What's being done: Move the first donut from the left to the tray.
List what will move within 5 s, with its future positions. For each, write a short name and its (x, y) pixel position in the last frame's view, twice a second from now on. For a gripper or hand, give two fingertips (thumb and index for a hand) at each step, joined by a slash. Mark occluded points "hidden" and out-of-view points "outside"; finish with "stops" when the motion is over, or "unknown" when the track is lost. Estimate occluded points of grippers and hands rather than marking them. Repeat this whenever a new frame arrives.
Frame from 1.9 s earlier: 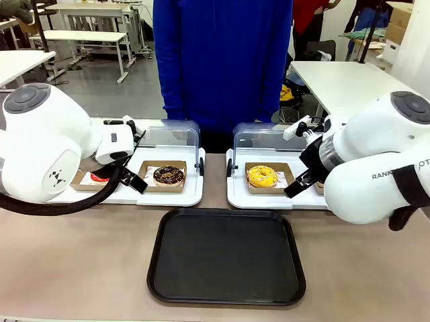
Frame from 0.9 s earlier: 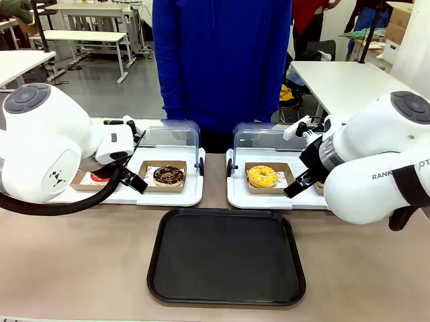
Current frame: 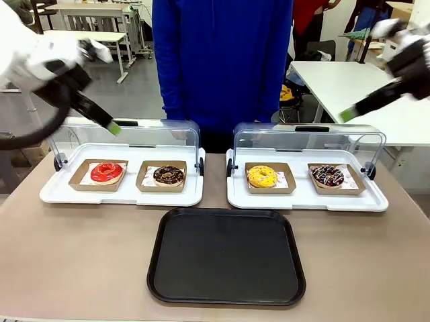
robot's left gripper: (110, 129)/(95, 117) (48, 113)/(49, 99) stops
robot's right gripper: (370, 108)/(352, 115) outside/(429, 123) outside (429, 116)/outside stops

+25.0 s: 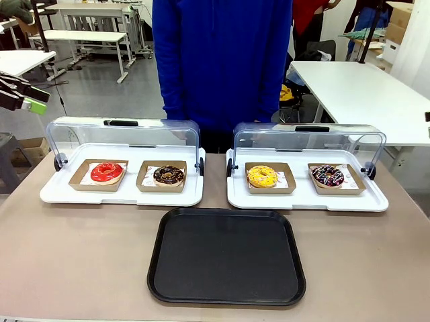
hand on the left: (185, 138)/(180, 141) (185, 138)/(180, 141) (149, 116)/(146, 125) (111, 105)/(107, 118) (95, 104)/(90, 120) stops
hand on the right: (252, 138)/(255, 142) (252, 138)/(255, 142) (252, 138)/(255, 142) (251, 139)/(254, 142) (246, 138)/(250, 142) (241, 137)/(244, 141) (237, 137)/(240, 141) (247, 139)/(250, 143) (254, 141)/(257, 144) stops
robot's left gripper: (45, 111)/(49, 99) (45, 111)/(49, 99) (45, 111)/(49, 99) (45, 111)/(49, 99) (45, 111)/(49, 99) (45, 111)/(49, 99) (45, 111)/(49, 99) (45, 112)/(49, 99) (49, 115)/(56, 96) (63, 151)/(73, 128) (79, 173)/(88, 149)

